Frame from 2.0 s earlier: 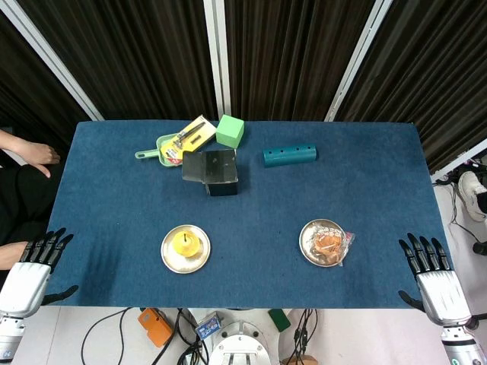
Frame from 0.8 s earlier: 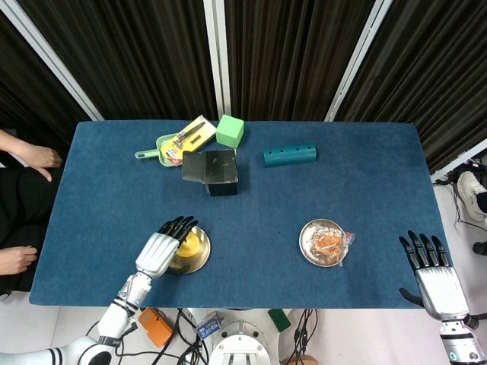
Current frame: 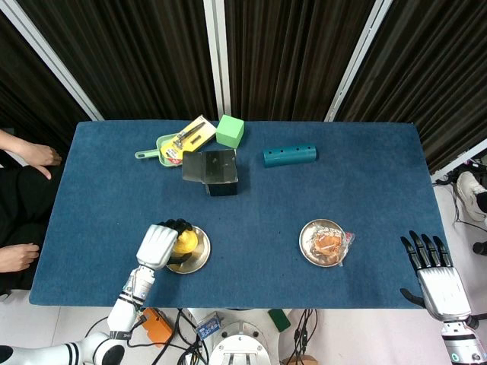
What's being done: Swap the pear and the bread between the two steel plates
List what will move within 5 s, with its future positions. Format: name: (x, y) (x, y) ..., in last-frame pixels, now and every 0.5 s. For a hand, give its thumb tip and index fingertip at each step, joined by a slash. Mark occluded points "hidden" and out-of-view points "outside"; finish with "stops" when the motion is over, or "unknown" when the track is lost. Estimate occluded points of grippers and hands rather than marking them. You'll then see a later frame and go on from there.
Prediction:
yellow pear: (185, 241) (218, 233) (248, 221) stops
bread in clear wrapper: (330, 244) (330, 244) (330, 244) (330, 244) (330, 244) (330, 244) (329, 244) (329, 245) (319, 242) (271, 259) (250, 261)
left robot hand: (190, 255)/(192, 227) (218, 250)/(226, 220) (248, 237)/(258, 208) (248, 239)/(264, 192) (202, 244)/(216, 197) (164, 251)/(173, 202) (148, 252)/(153, 202) (144, 251)/(148, 201) (137, 251)/(138, 200) (122, 253)/(119, 202) (117, 254)/(113, 203)
right robot hand: (401, 289)/(401, 237) (399, 290)/(399, 238) (401, 288)/(402, 235) (402, 287)/(403, 234) (381, 275)/(373, 225) (353, 267)/(336, 219) (339, 264)/(318, 220) (336, 263)/(322, 228) (327, 259)/(312, 226) (283, 273)/(264, 243) (268, 280)/(240, 246)

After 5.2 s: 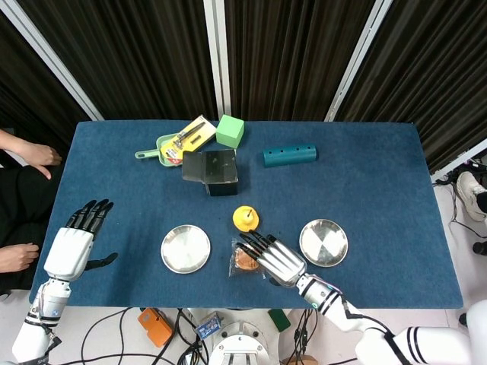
yellow pear: (246, 218) (246, 218) (246, 218) (246, 218) (246, 219) (252, 215) (306, 226) (321, 233) stops
left robot hand: (117, 254)/(113, 203) (118, 253)/(114, 202) (115, 250)/(109, 199) (113, 252)/(108, 200) (111, 252)/(105, 201) (108, 251)/(101, 200) (113, 256)/(110, 205) (120, 260)/(120, 210) (145, 275)/(154, 225) (200, 292)/(221, 246) (234, 286)/(253, 248)
right robot hand: (270, 281)/(237, 243) (276, 247)/(253, 200) (264, 232)/(242, 187) (259, 234)/(240, 194) (255, 234)/(240, 202) (260, 231)/(246, 198) (312, 242)/(299, 211) (331, 253)/(314, 215) (353, 262)/(340, 216) (386, 270)/(387, 219) (398, 276)/(403, 223)

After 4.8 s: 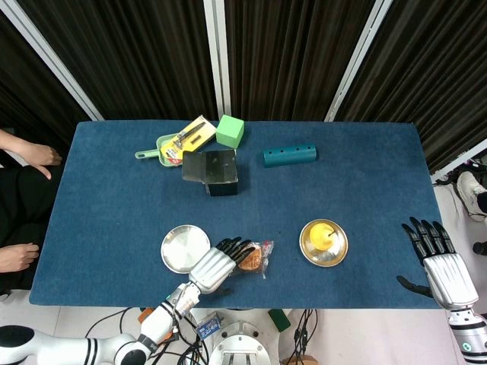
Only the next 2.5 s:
bread in clear wrapper: (250, 258) (246, 263) (231, 252) (191, 249) (185, 249) (186, 249)
left robot hand: (231, 290)/(254, 248) (240, 278)/(250, 248) (223, 265)/(236, 236) (184, 265)/(193, 233) (162, 262)/(173, 222) (109, 270)/(106, 223)

